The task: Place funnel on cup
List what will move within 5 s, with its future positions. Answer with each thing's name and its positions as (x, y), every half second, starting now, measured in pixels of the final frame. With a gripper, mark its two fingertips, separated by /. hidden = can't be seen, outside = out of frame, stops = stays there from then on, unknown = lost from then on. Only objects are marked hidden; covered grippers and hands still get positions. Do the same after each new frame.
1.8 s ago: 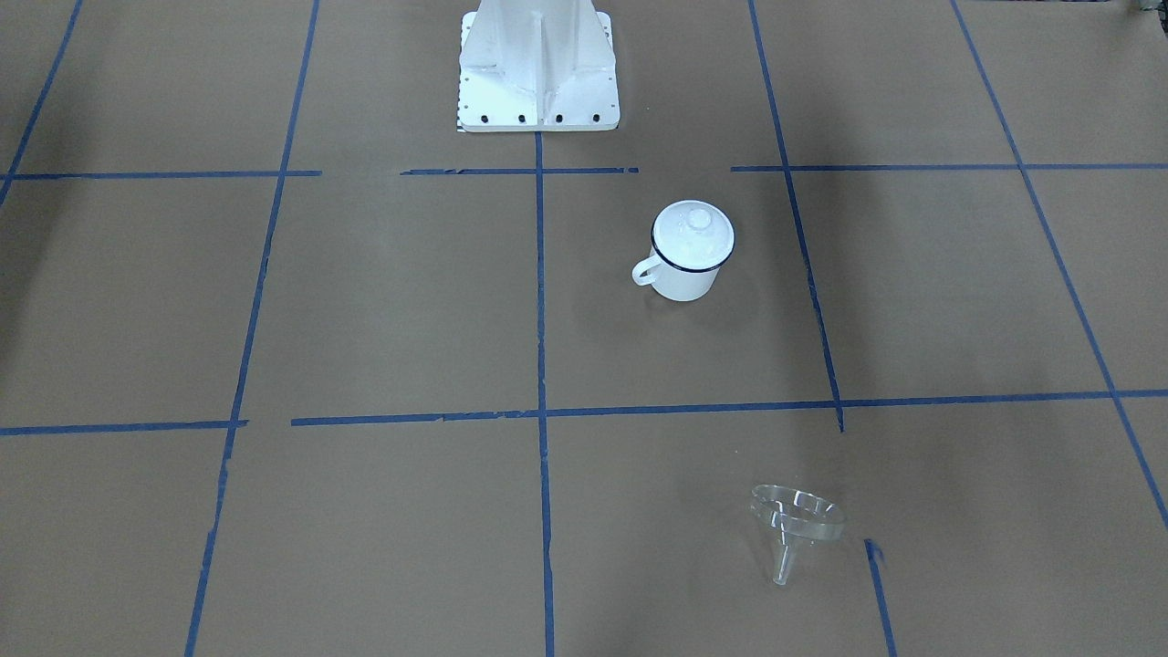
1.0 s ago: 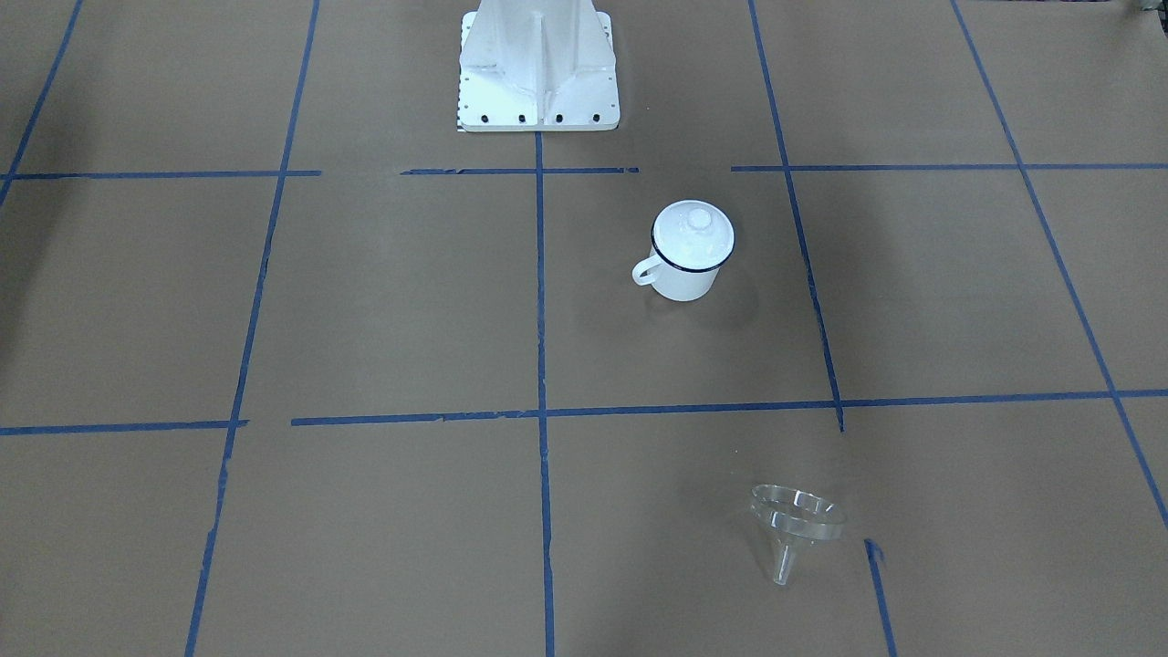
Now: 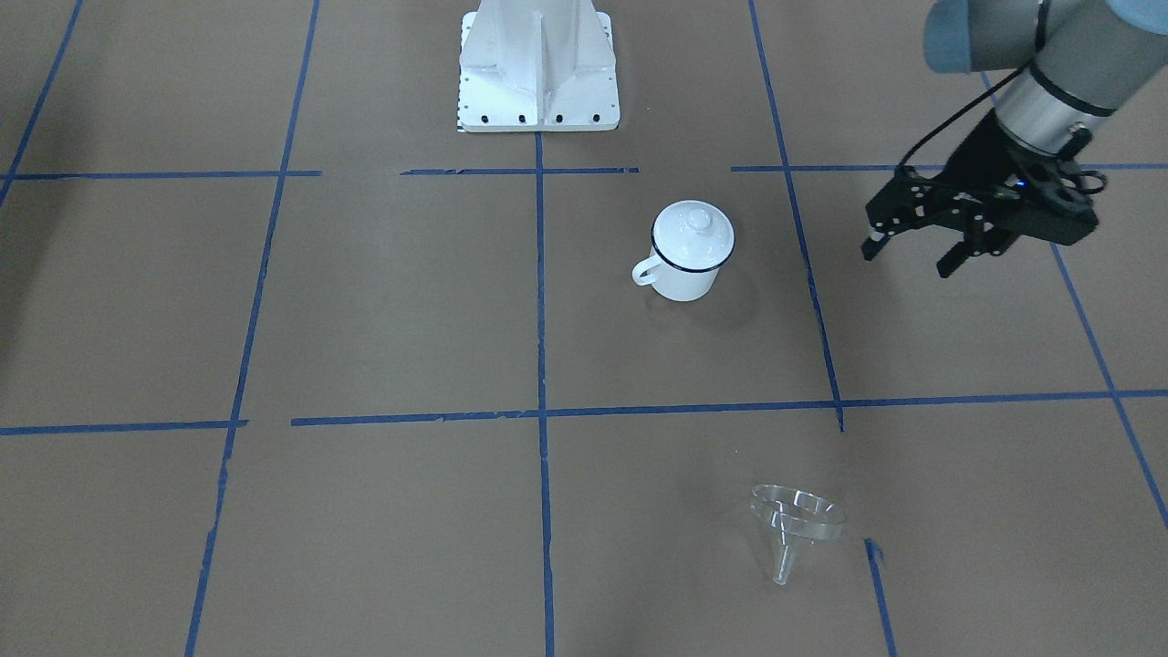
white round lid with knob: (694, 232) (694, 232) (694, 232) (694, 232) (694, 232) (694, 232) (708, 225) (768, 186) (770, 210) (771, 234) (772, 252)
robot's left gripper: (943, 275)/(873, 259) (779, 238)/(713, 236) (733, 224)/(670, 228) (728, 221)/(667, 226) (718, 226)/(681, 229) (714, 225)/(682, 228) (725, 209)/(700, 211) (791, 171)/(764, 170) (808, 212)/(784, 210) (793, 242)/(770, 240) (790, 243)/(768, 242)

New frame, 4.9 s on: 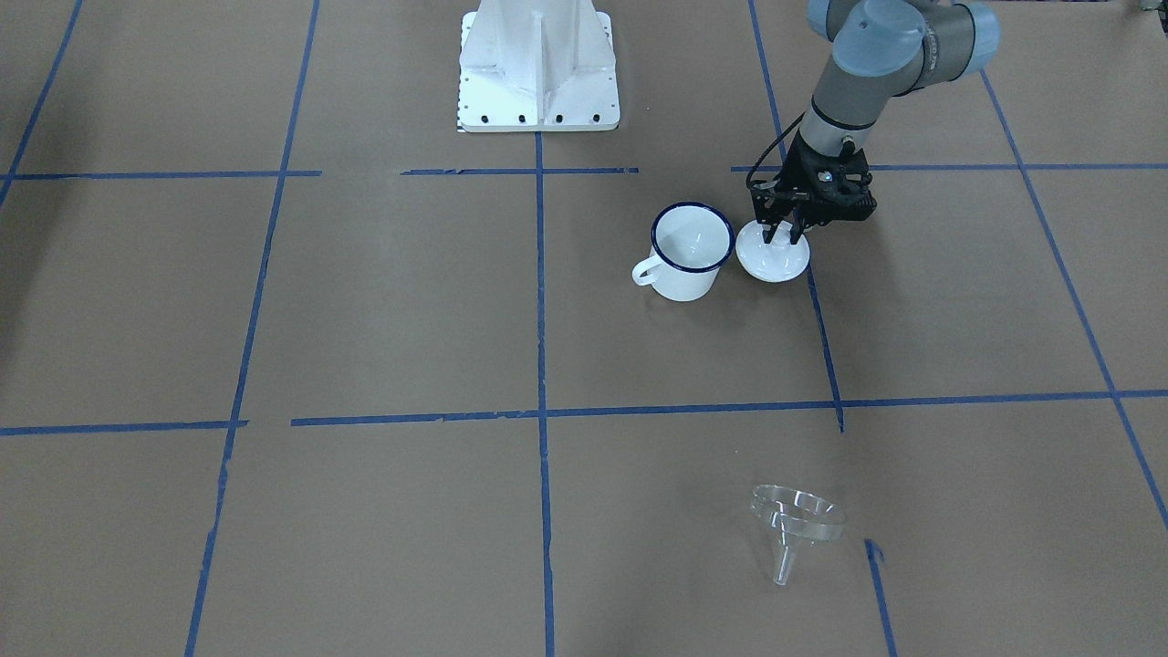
robot's left gripper: (790, 243)/(768, 242) (790, 244)/(768, 243) (804, 240)/(755, 238) (834, 258)/(775, 261) (815, 348)/(781, 363) (785, 444)/(770, 475) (784, 477)/(771, 510) (786, 499)/(778, 520) (791, 510)/(787, 523) (794, 512)/(790, 524) (799, 515)/(795, 527)

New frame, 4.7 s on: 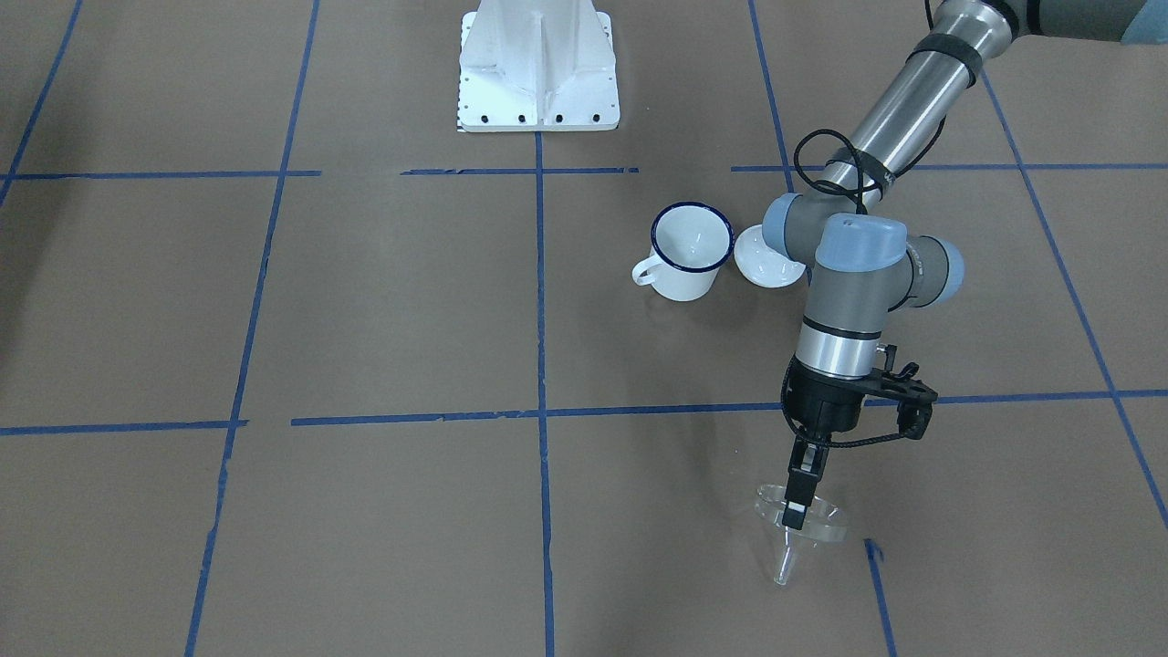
clear funnel: (798, 526) (798, 526) (798, 526) (784, 462) (766, 381) (748, 299) (736, 227) (721, 213) (707, 231) (700, 233) (695, 234)
robot's left gripper: (797, 513)/(793, 526) (799, 516)/(795, 528) (797, 522)/(796, 524) (781, 510)/(781, 511) (742, 407)/(741, 408) (721, 251)/(719, 252) (701, 187)/(698, 188) (683, 224)/(680, 225) (664, 235)/(662, 236) stops

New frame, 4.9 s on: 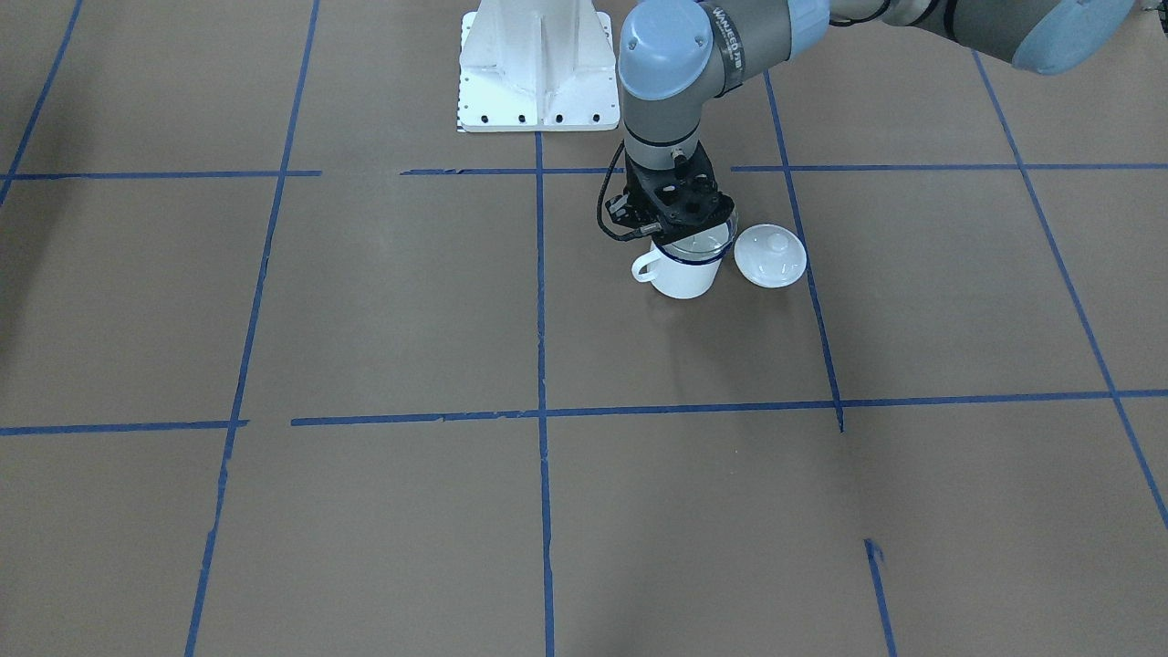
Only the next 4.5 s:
robot's left gripper: (659, 235)/(657, 235) (662, 234)/(646, 239) (725, 237)/(665, 247) (918, 274)/(845, 261) outside/(1095, 235) outside outside outside stops

